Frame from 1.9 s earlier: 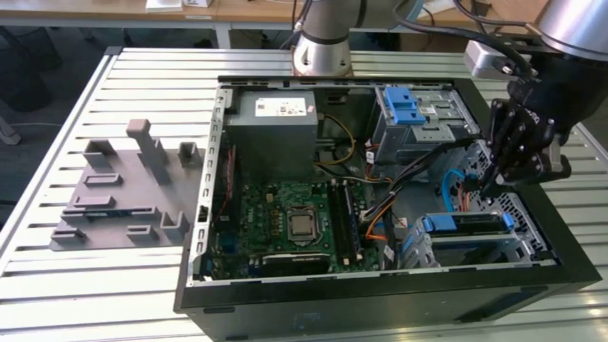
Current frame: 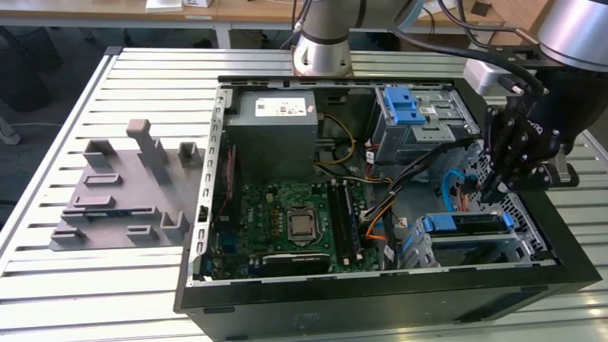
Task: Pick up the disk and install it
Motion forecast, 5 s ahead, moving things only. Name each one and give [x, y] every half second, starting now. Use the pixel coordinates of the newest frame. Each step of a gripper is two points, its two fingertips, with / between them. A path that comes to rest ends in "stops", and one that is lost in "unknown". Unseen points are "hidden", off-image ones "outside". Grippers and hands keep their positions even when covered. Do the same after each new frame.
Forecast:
gripper: [491, 194]/[493, 198] [489, 194]/[492, 198] [490, 198]/[493, 202] [490, 199]/[493, 204] [491, 202]/[493, 206] [491, 203]/[494, 208] [490, 204]/[493, 208] [490, 206]/[493, 210] stops

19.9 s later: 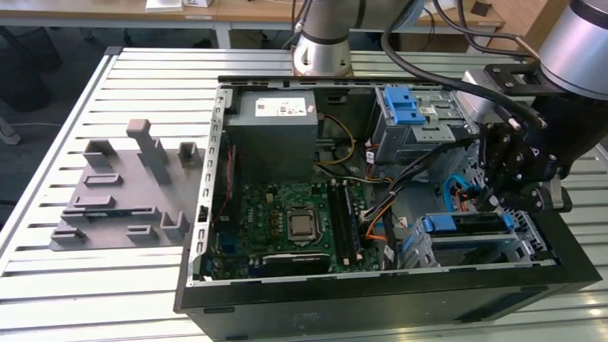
gripper: [485, 207]/[485, 208] [483, 205]/[484, 205] [486, 200]/[486, 201] [487, 198]/[487, 199] [483, 198]/[483, 199] [480, 198]/[480, 198] [480, 194]/[480, 195] [479, 192]/[479, 193] [476, 187]/[478, 192] stops

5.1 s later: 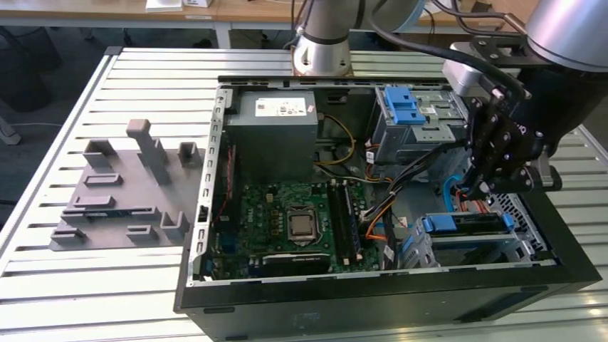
gripper: [471, 186]/[476, 196] [469, 187]/[474, 197] [468, 189]/[472, 198] [467, 190]/[468, 194] [465, 191]/[467, 195] [464, 192]/[466, 197] [464, 195]/[466, 199] [464, 201]/[466, 205] [466, 205]/[468, 210] [469, 207]/[471, 211] [468, 210]/[471, 215]

